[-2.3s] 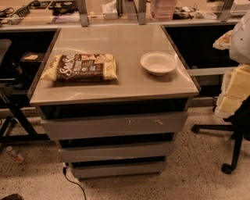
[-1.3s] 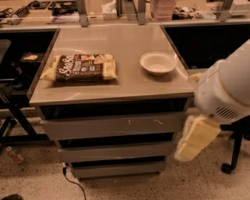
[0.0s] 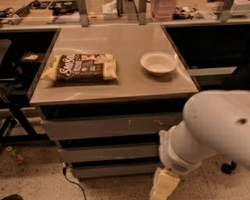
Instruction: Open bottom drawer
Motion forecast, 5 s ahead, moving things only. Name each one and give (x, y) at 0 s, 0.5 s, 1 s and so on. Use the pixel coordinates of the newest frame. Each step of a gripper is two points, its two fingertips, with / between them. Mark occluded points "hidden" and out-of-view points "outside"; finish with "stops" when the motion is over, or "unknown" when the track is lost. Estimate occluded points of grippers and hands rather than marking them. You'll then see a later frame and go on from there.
robot gripper with yellow fingers: (161, 133)/(155, 198) (155, 142)/(147, 198) (149, 150)/(140, 198) (144, 157)/(135, 198) (146, 160)/(137, 198) (145, 161)/(135, 198) (144, 163)/(135, 198) (144, 166)/(135, 198) (143, 164)/(133, 198) (145, 164)/(136, 194) (146, 162)/(137, 191)

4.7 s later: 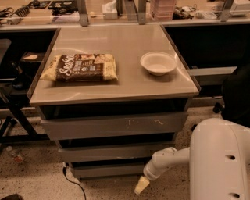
gray drawer: (118, 159) (118, 159) (118, 159) (118, 160) (118, 162) (119, 168) (120, 176) (120, 177) (120, 177) (120, 178) (120, 182)
robot gripper with yellow fingers: (146, 163)/(137, 193) (146, 162)/(137, 190) (146, 161)/(136, 187) (145, 161)/(137, 187) (146, 164)/(137, 193) (147, 171)/(141, 198) (152, 180)/(147, 198) (150, 180)/(145, 198) (146, 180)/(143, 198) (145, 182)/(143, 198) (147, 187)/(145, 198)

